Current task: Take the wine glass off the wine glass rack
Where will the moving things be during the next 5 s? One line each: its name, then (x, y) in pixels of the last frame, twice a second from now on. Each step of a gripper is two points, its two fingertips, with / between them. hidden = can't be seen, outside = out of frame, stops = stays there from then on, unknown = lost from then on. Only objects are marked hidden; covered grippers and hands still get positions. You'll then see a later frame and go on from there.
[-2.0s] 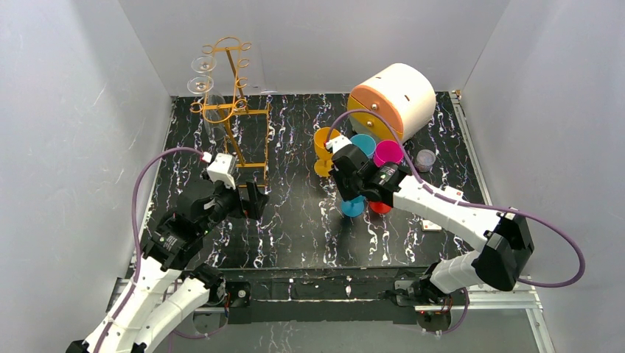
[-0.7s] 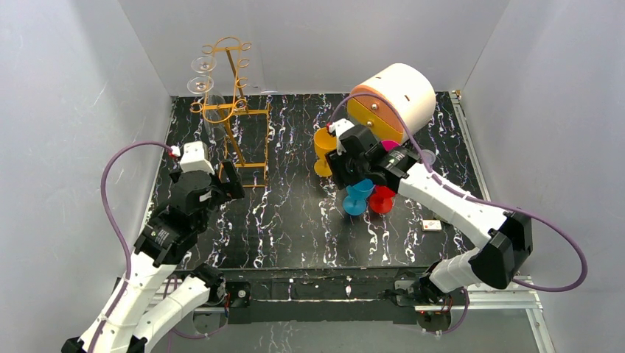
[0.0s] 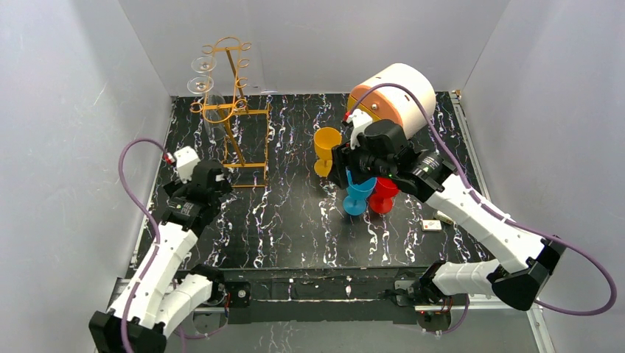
clear wine glass: (210, 103) (210, 103) (210, 103) (210, 103) (210, 103) (210, 103) (210, 103) (210, 104) (212, 109) (214, 116) (210, 123)
robot's left gripper: (186, 198)/(214, 183) (155, 190)/(179, 165) (147, 151)/(170, 127) (163, 119)/(182, 96) (167, 98)/(179, 77) (189, 89)/(192, 80) (195, 87)/(197, 82) (196, 87)/(197, 86) (195, 93)/(195, 91) (202, 100)/(202, 98) (197, 96)/(199, 89)

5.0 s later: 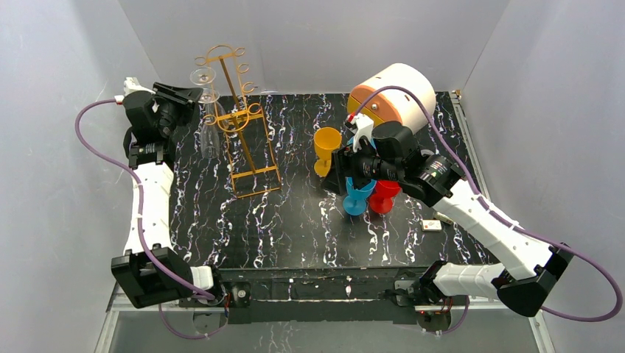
clear wine glass: (209, 124) (205, 120) (195, 122) (185, 123) (179, 136) (212, 166) (247, 184) (283, 190) (303, 198) (303, 203) (303, 204)
robot's left gripper: (197, 97)/(199, 89) (199, 94)/(200, 93) (198, 93)/(198, 92) (189, 88)/(189, 87) (175, 126)/(176, 125) (219, 165)/(220, 164) (258, 170)/(259, 171) (301, 189)/(301, 190) (303, 190)/(304, 191) (297, 202)/(303, 207) (300, 208)/(302, 210)
robot's right gripper: (321, 184)/(340, 173) (321, 184)/(340, 173) (321, 184)/(340, 173) (321, 184)/(340, 173) (322, 184)/(341, 174) (328, 190)/(346, 182) (323, 191)/(340, 186) (307, 193)/(317, 190) (308, 195)/(308, 195) (307, 199)/(307, 199) (307, 200)/(307, 200)

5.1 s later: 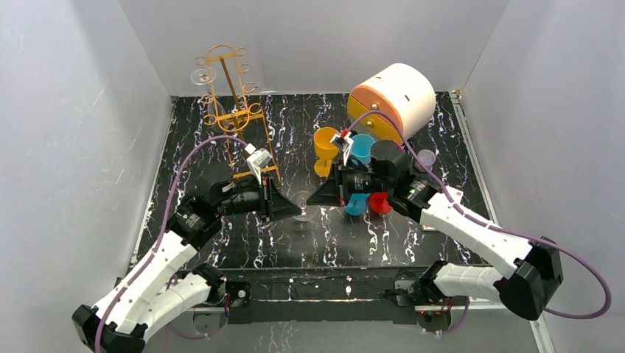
clear wine glass: (303, 204) (300, 200) (297, 199) (301, 196) (312, 200) (316, 205) (318, 209) (320, 211) (320, 214) stops
robot's left gripper: (300, 208)/(302, 209) (298, 212)/(298, 212) (294, 227)/(294, 228) (290, 231)/(290, 233) (294, 241)/(293, 243) (292, 245)/(292, 246) (292, 247)/(292, 248) (292, 247)/(291, 248) (290, 246)/(290, 248) (288, 248)/(288, 249) (286, 239)/(285, 250)
robot's right gripper: (307, 200)/(307, 200) (305, 204)/(308, 200) (315, 180)/(326, 172) (329, 167)/(348, 164) (331, 161)/(340, 162) (329, 165)/(330, 169) (325, 177)/(325, 179) (327, 181)/(327, 183) (328, 185)/(329, 187) (332, 191)/(332, 191) (329, 191)/(329, 191)

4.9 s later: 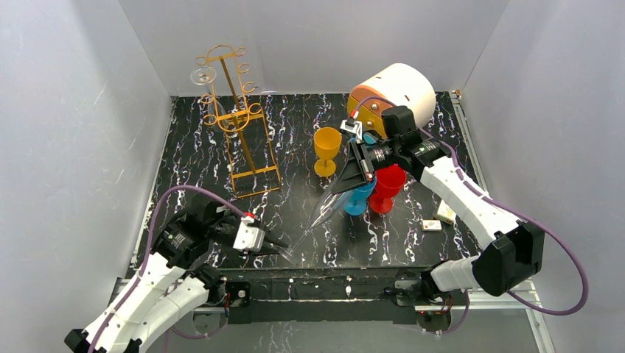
clear wine glass: (319, 217) (317, 216) (315, 211) (315, 203) (318, 194) (322, 185) (326, 176) stops
robot's left gripper: (288, 246)/(287, 251) (282, 226)/(283, 249) (279, 212)/(284, 248) (265, 194)/(286, 214) (244, 191)/(271, 196) (234, 191)/(262, 190) (232, 192)/(261, 191) (231, 193)/(260, 191) (216, 198)/(246, 187) (206, 208)/(233, 191) (189, 209)/(208, 186)
robot's right gripper: (330, 192)/(330, 192) (328, 191)/(328, 191) (327, 187)/(327, 187) (321, 187)/(321, 187) (320, 182)/(320, 182) (315, 174)/(315, 174) (322, 164)/(322, 164) (320, 164)/(321, 163) (319, 165)/(324, 161) (313, 166)/(329, 156) (320, 169)/(340, 153)

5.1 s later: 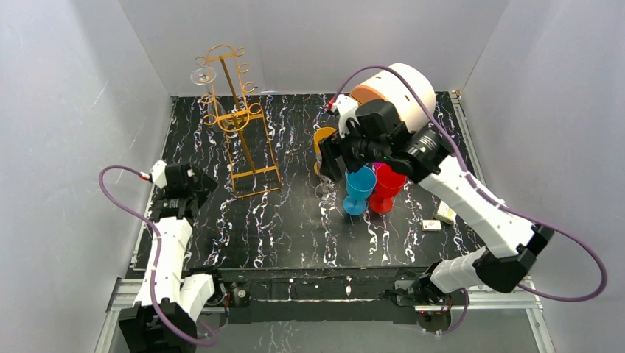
robot's left gripper: (188, 207)/(208, 184) (163, 151)/(185, 127) (160, 97)/(178, 77) (186, 85)/(193, 72) (198, 80)/(200, 74) (200, 76)/(201, 74) (200, 74)/(201, 72) (198, 73)/(198, 71) (194, 78)/(195, 76) stops
robot's right gripper: (321, 170)/(341, 154) (327, 185)/(347, 168) (325, 187)/(345, 172) stops

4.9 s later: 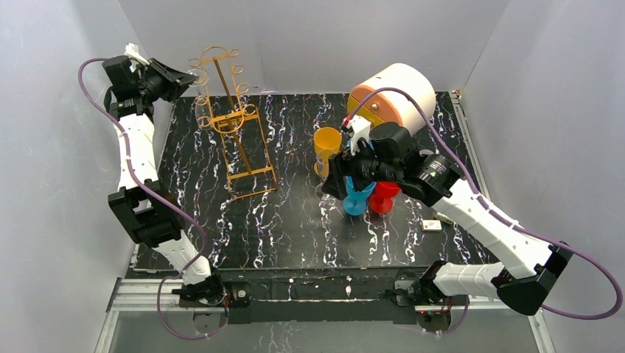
clear wine glass: (200, 98) (195, 99) (191, 99) (187, 100) (185, 99) (182, 99) (180, 103) (175, 105) (166, 109) (173, 130) (195, 164)
robot's left gripper: (192, 79)/(193, 77) (190, 77)/(191, 76) (188, 74)/(188, 73) (184, 76)/(184, 74) (181, 74)/(181, 73) (177, 77)/(177, 76) (175, 78)/(176, 77) (163, 81)/(163, 80) (155, 88)/(155, 87) (157, 118)/(158, 117) (193, 168)/(194, 167)

